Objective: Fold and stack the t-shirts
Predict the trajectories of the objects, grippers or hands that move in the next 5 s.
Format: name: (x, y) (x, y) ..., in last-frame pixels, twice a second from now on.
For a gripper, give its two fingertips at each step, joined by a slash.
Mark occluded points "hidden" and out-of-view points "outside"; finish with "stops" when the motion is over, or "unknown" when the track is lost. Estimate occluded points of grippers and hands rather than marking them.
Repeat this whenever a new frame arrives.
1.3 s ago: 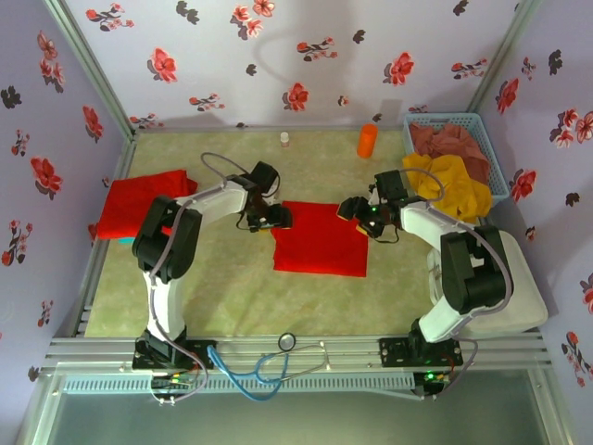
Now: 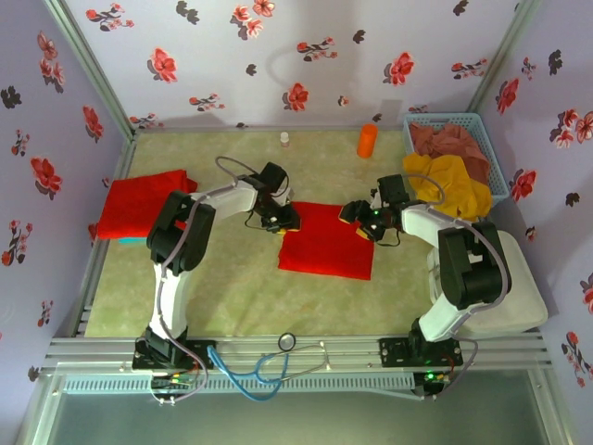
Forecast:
folded red t-shirt: (327, 240) (318, 239) (306, 237) (275, 226) (233, 211) (191, 195) (170, 191) (166, 191) (160, 194) (156, 197) (153, 200)
robot's left gripper: (291, 230)/(297, 229) (288, 231)/(290, 231) (271, 221)/(272, 221) (252, 211)/(254, 211) (208, 190)/(210, 190) (173, 172)/(176, 173) (154, 170)/(157, 170) (146, 169)/(148, 169) (137, 172)/(140, 172) (125, 175)/(128, 175) (118, 180)/(121, 180)
robot's right gripper: (342, 217)/(357, 228) (345, 216)/(360, 227) (350, 209)/(364, 220) (351, 208)/(365, 220) (350, 205)/(363, 217) (348, 202)/(362, 214) (347, 202)/(360, 214) (344, 205)/(358, 217) (342, 206)/(356, 218) stops

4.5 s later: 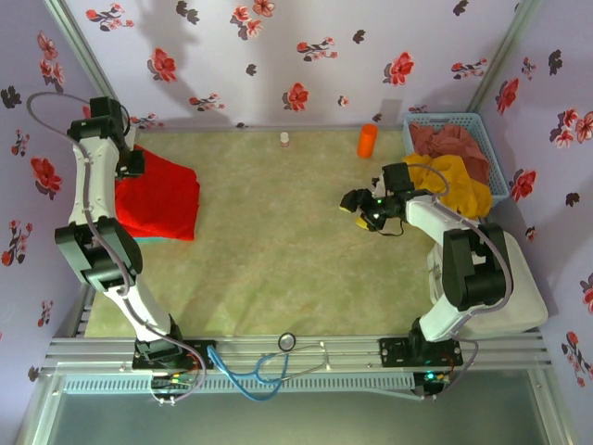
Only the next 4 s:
robot's left gripper: (125, 176)/(128, 175) (118, 180)/(121, 180) (117, 185)/(120, 185) (97, 189)/(131, 187) (107, 166)/(145, 162) (141, 186)/(176, 182) (155, 217)/(187, 212) (158, 211)/(189, 207) (156, 208)/(188, 202)
robot's right gripper: (341, 207)/(355, 218) (341, 209)/(355, 220) (342, 211)/(355, 222) (342, 211)/(356, 223) (347, 207)/(369, 219) (378, 189)/(410, 198) (394, 206)/(428, 211) (403, 206)/(436, 212) (409, 199)/(441, 207)

